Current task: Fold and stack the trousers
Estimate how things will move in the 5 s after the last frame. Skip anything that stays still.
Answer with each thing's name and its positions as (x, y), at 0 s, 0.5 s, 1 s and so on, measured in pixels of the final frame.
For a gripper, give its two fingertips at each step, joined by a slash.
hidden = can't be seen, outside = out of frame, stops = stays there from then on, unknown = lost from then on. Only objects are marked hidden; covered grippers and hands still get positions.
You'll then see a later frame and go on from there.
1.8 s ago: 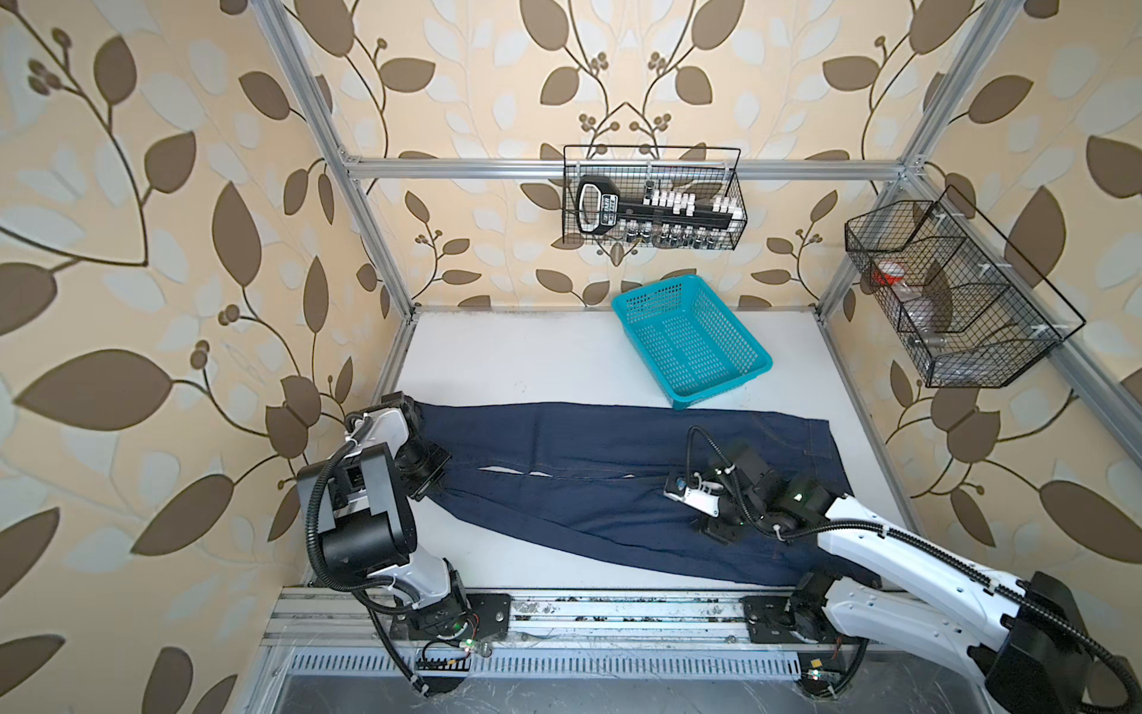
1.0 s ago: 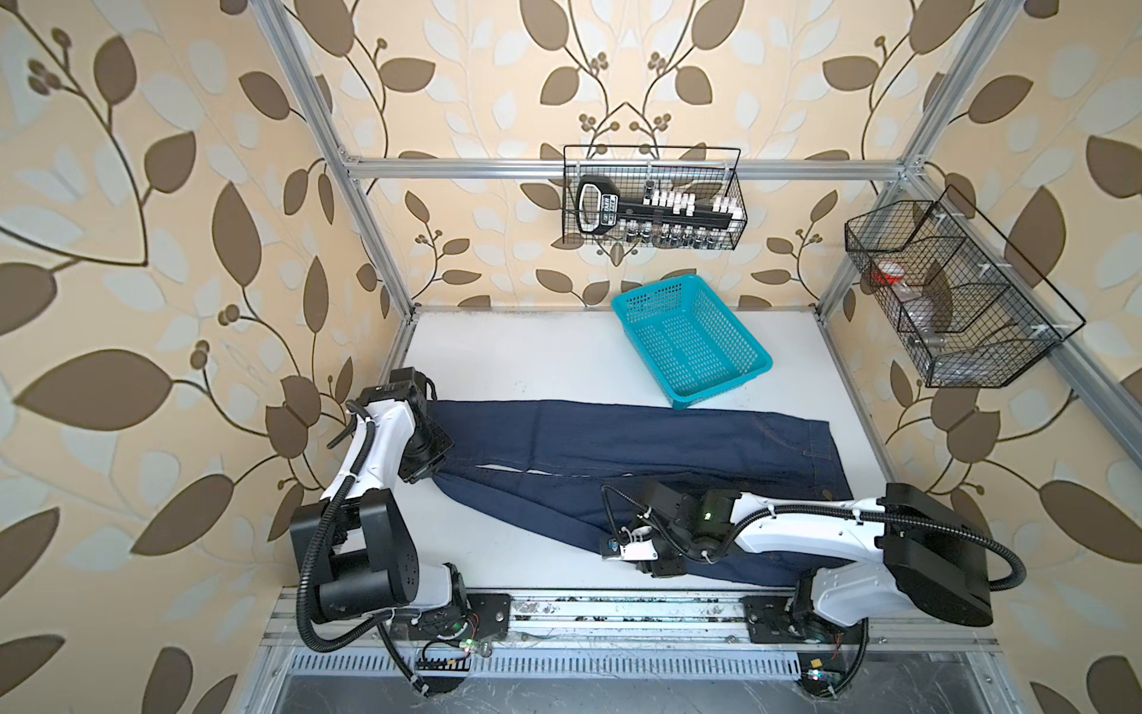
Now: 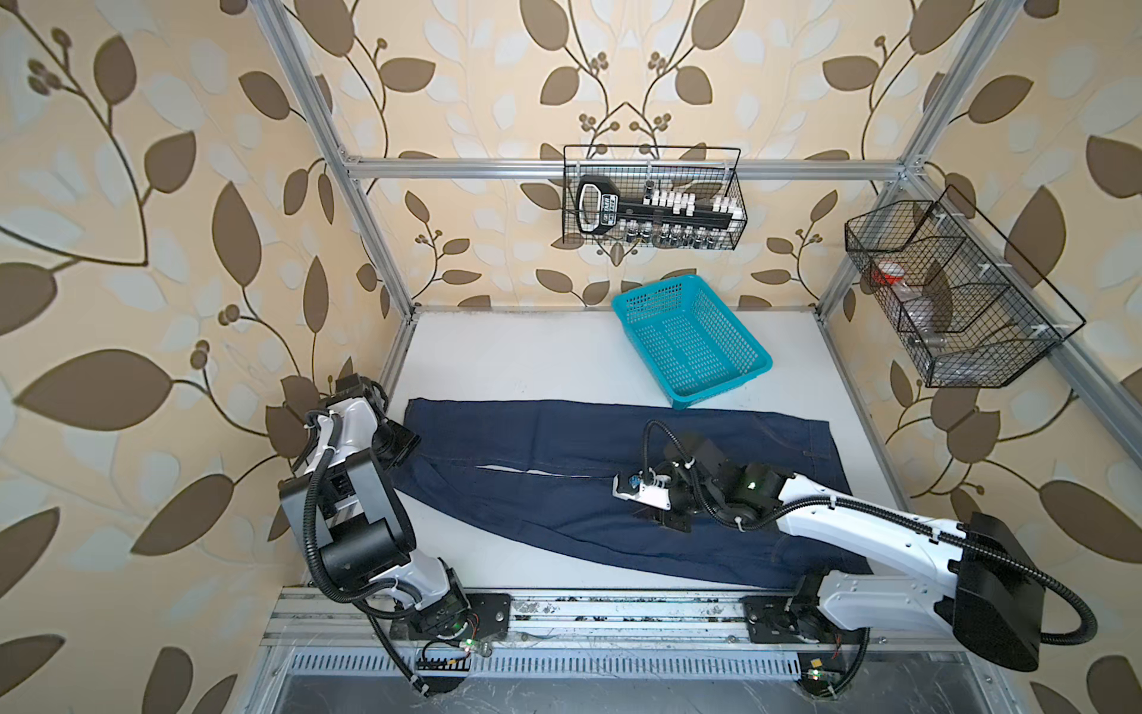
robot's left gripper: (392, 481)/(413, 455) (411, 466)/(430, 451) (400, 476)/(401, 475) (375, 513)/(377, 510) (376, 521)/(393, 501) (401, 517)/(422, 487) (437, 452)/(459, 426) (441, 400)/(459, 376) (431, 405)/(447, 386) (432, 412)/(445, 397) (438, 410)/(442, 405)
robot's right gripper: (634, 516)/(636, 496) (624, 487)/(629, 470) (623, 489)/(629, 473) (628, 488)/(633, 473) (644, 468)/(654, 452) (737, 424)/(765, 433) (778, 442)/(803, 462) (790, 400)/(810, 422) stops

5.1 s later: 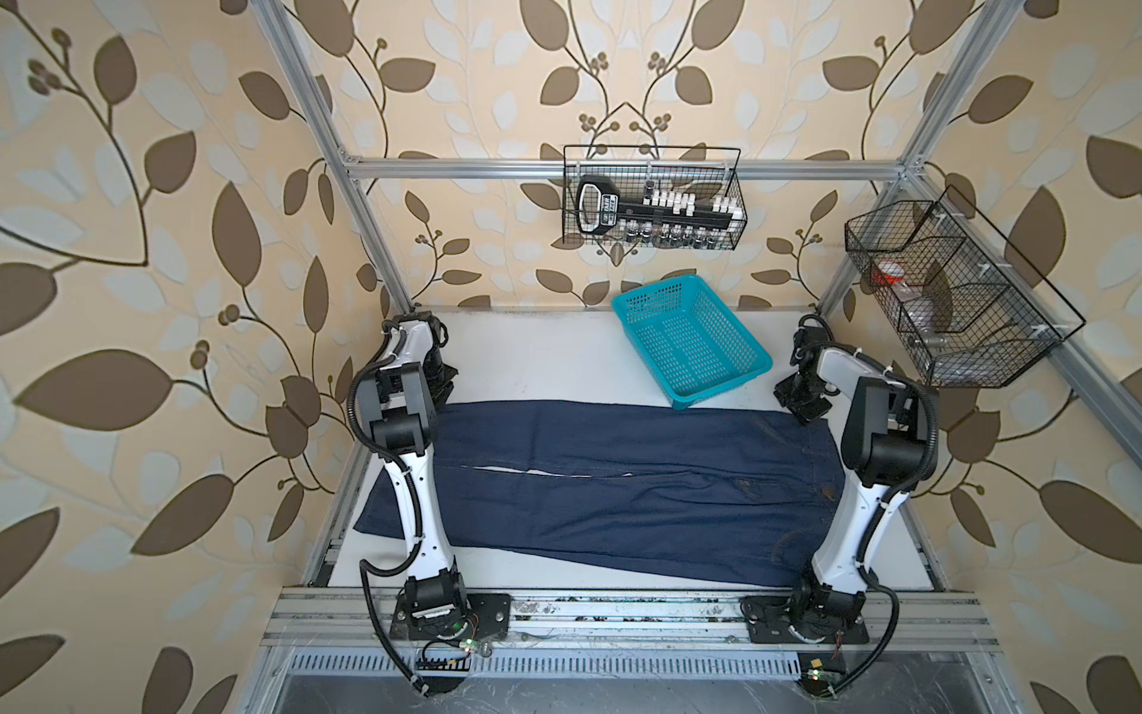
dark blue trousers: (621, 489) (622, 488) (623, 486) (623, 487) (630, 478) (637, 460) (622, 476) (621, 489) (633, 495) stops
robot's left gripper: (438, 409)/(441, 406) (443, 402)/(443, 402) (442, 389)/(442, 388) (428, 397)/(428, 397) (407, 380)/(408, 380) (404, 351)/(404, 350) (399, 406)/(399, 406) (390, 458)/(391, 457) (394, 509)/(394, 509) (393, 534)/(393, 534) (380, 536)/(382, 518)
robot's right gripper: (786, 406)/(802, 423) (788, 408)/(798, 419) (800, 416)/(801, 416) (815, 413)/(816, 413) (824, 395)/(824, 396) (815, 369)/(815, 370) (835, 413)/(835, 414) (835, 474)/(836, 475) (835, 503)/(836, 504) (837, 519)/(840, 524) (854, 472)/(871, 498)

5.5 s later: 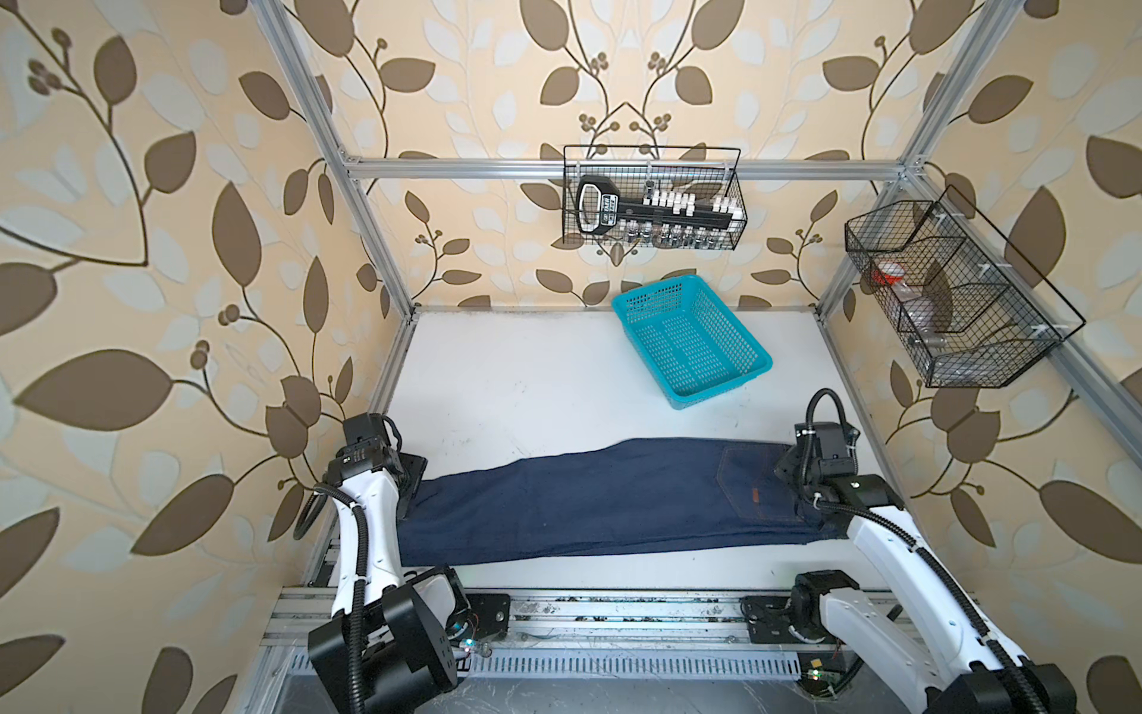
dark blue trousers: (637, 498) (637, 498) (640, 491) (645, 474) (647, 464) stops
robot's left gripper: (403, 505)/(412, 474) (425, 493)/(439, 466) (467, 508)/(475, 497) (489, 460)/(500, 450) (452, 434)/(474, 420) (416, 447)/(436, 436) (415, 444)/(430, 437) (422, 435)/(425, 434) (416, 416)/(416, 416) (405, 427)/(421, 422) (385, 440)/(427, 424)
robot's right gripper: (785, 461)/(807, 479) (764, 481)/(785, 498) (780, 486)/(800, 506) (797, 470)/(817, 490) (792, 464)/(814, 482) (753, 449)/(775, 459) (717, 455)/(738, 459) (713, 459)/(734, 462) (713, 461)/(735, 464) (714, 467)/(736, 468) (720, 461)/(744, 466)

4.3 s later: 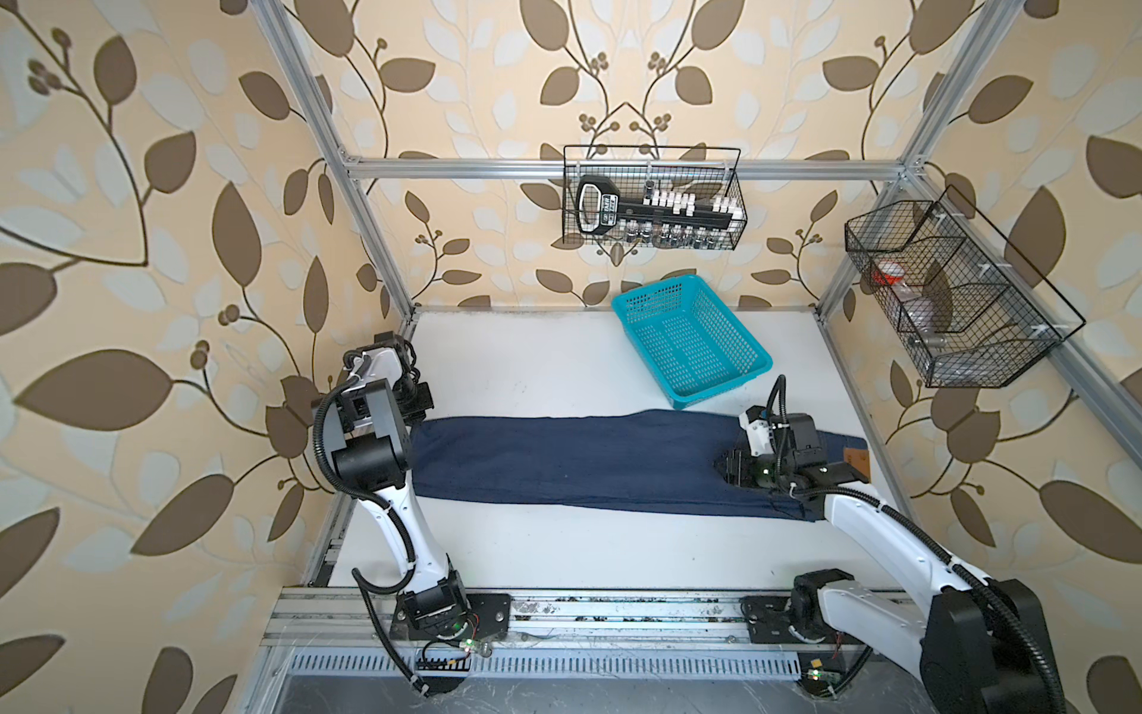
dark blue trousers: (646, 462) (644, 462) (642, 462) (641, 462) (640, 462) (632, 457) (661, 459) (677, 462) (687, 464) stops
robot's left gripper: (413, 423)/(419, 421) (389, 426)/(426, 414) (375, 472)/(417, 452) (392, 471)/(421, 455) (410, 458)/(411, 457) (416, 414)/(417, 413) (527, 389)/(529, 388) (618, 413)/(620, 412) (648, 422)/(650, 421) (661, 433)/(676, 429) (605, 437)/(642, 434)
robot's right gripper: (714, 464)/(735, 466) (718, 462)/(742, 466) (721, 464)/(747, 470) (722, 463)/(749, 469) (724, 462)/(750, 469) (723, 457)/(748, 464) (729, 444)/(755, 452) (732, 433)/(758, 441) (731, 442)/(757, 450) (732, 441)/(757, 449) (700, 451)/(723, 454)

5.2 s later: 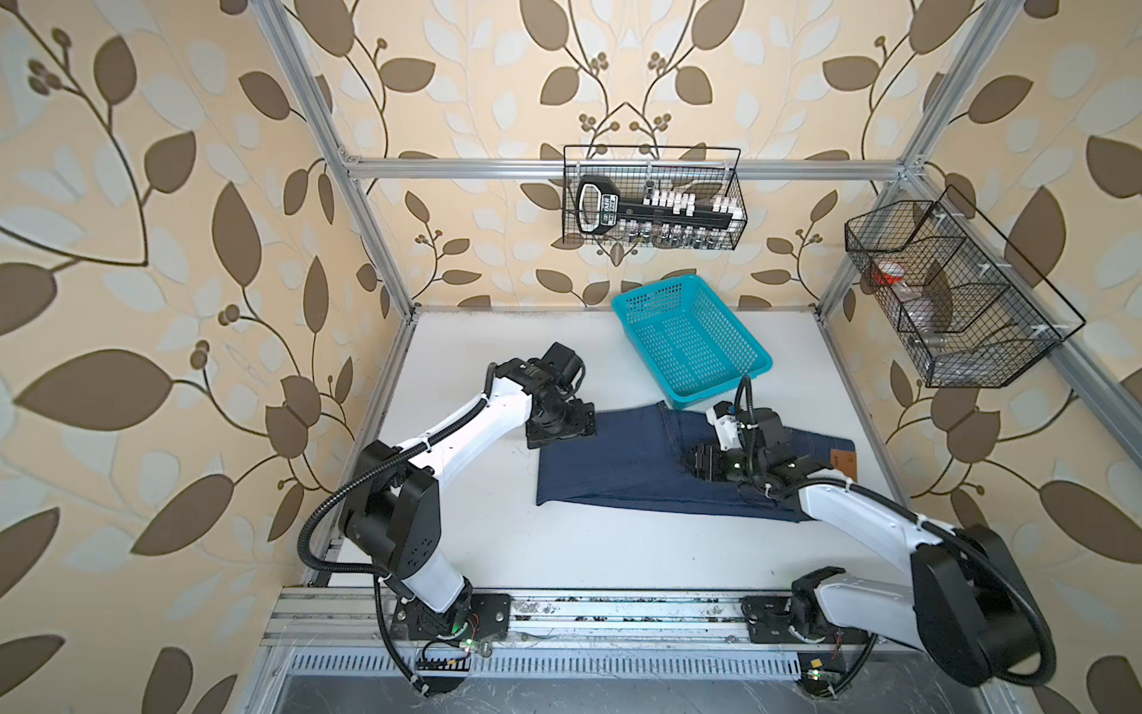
dark blue trousers: (687, 462) (687, 462) (687, 462) (687, 464) (687, 464) (661, 461) (587, 450) (564, 446) (591, 453) (603, 456) (608, 457)
robot's left gripper: (554, 442)/(594, 435) (529, 466)/(567, 455) (523, 471)/(560, 460) (528, 470)/(563, 461) (544, 470)/(561, 465) (541, 461)/(542, 461) (457, 430)/(457, 430) (487, 405)/(487, 405) (610, 424)/(610, 424) (660, 451)/(660, 451) (670, 472)/(676, 473)
robot's right gripper: (680, 459)/(700, 460) (664, 447)/(678, 447) (667, 446)/(668, 446) (678, 479)/(685, 480) (694, 468)/(715, 469) (726, 456)/(751, 459) (725, 459)/(750, 462) (698, 478)/(719, 482) (681, 478)/(693, 481) (670, 476)/(679, 477) (673, 477)/(679, 478)

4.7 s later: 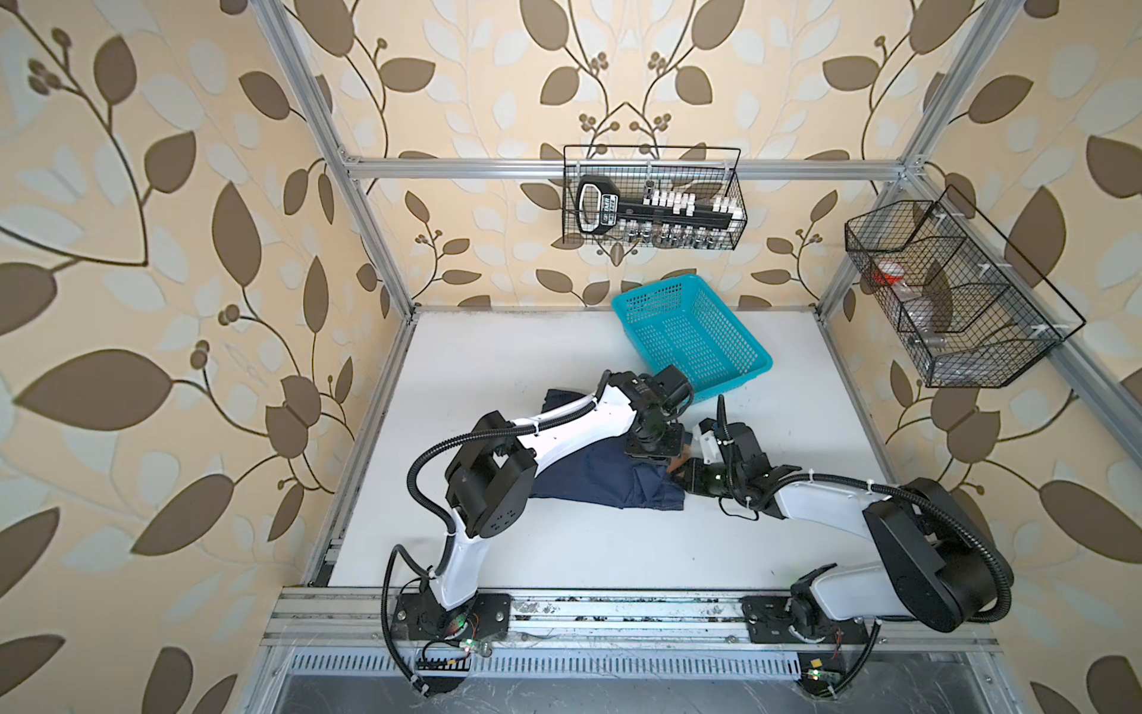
dark blue trousers: (607, 457) (609, 457) (610, 457) (610, 457) (602, 454) (580, 451) (564, 449) (559, 447) (538, 427) (499, 387) (474, 358)
robot's left gripper: (669, 463)/(670, 463) (672, 471)/(689, 474) (600, 436)/(625, 435) (556, 429)/(581, 426) (548, 432)/(576, 431) (510, 433)/(538, 432) (506, 418)/(539, 416) (559, 458)/(597, 459) (548, 454)/(583, 455) (503, 405)/(533, 408) (475, 374)/(503, 379)
robot's right gripper: (672, 476)/(679, 478) (681, 477)/(690, 479) (686, 449)/(702, 449) (659, 441)/(673, 439) (669, 460)/(685, 458) (633, 455)/(649, 452) (622, 434)/(641, 429) (690, 426)/(715, 424) (713, 429)/(739, 429) stops

